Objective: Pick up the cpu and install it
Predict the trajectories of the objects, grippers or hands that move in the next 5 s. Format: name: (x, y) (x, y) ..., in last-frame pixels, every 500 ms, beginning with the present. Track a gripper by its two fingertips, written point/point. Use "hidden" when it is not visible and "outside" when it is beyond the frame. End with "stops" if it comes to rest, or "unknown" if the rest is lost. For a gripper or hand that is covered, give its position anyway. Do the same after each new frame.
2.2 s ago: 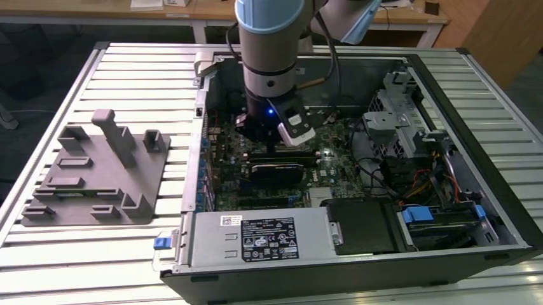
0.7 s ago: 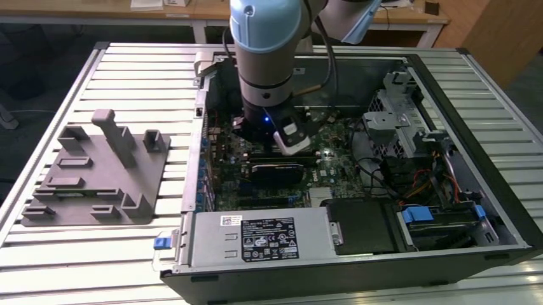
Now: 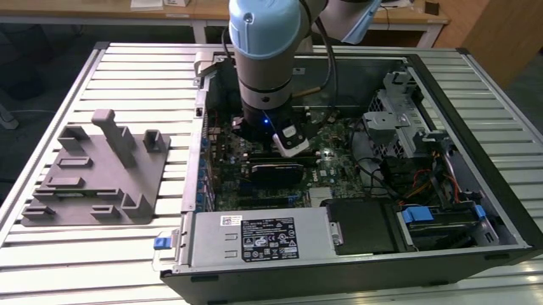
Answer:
gripper: (266, 147)/(266, 147) (267, 145)/(266, 145) (267, 141)/(267, 141) (267, 138)/(267, 138) (268, 135)/(267, 135) (268, 132)/(268, 132) (269, 130)/(268, 130) (272, 130)/(272, 130) (276, 130)/(276, 130) stops

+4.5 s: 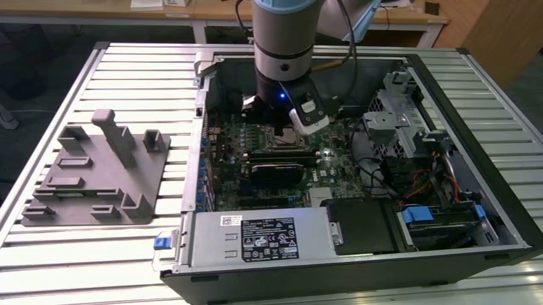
gripper: (278, 131)/(278, 131) (279, 133)/(279, 133) (280, 135)/(280, 135) (282, 137)/(282, 137) (281, 139)/(281, 139) (281, 141)/(280, 141) (278, 144)/(278, 144) (276, 145)/(275, 145) (274, 148)/(274, 148) stops

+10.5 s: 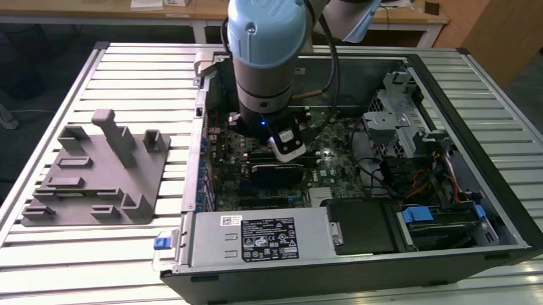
gripper: (263, 141)/(263, 141) (263, 141)/(263, 141) (263, 138)/(263, 138) (264, 132)/(264, 132) (265, 129)/(265, 128) (270, 129)/(269, 129) (273, 132)/(272, 132) (274, 132)/(273, 132) (278, 134)/(278, 134) (280, 138)/(279, 138) (279, 141)/(279, 141)

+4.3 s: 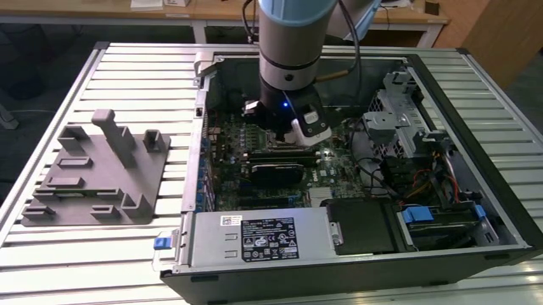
gripper: (279, 136)/(279, 136) (280, 140)/(279, 140) (279, 143)/(279, 143) (278, 145)/(278, 145) (278, 145)/(278, 145) (274, 145)/(274, 145) (273, 146)/(273, 146) (272, 146)/(272, 145) stops

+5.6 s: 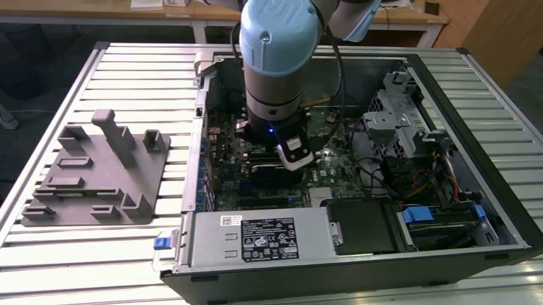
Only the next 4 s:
gripper: (269, 149)/(269, 149) (268, 148)/(268, 148) (267, 147)/(267, 147) (267, 146)/(266, 146) (267, 145)/(266, 145) (266, 145)/(266, 145) (267, 144)/(266, 144) (267, 138)/(267, 138) (267, 133)/(267, 133)

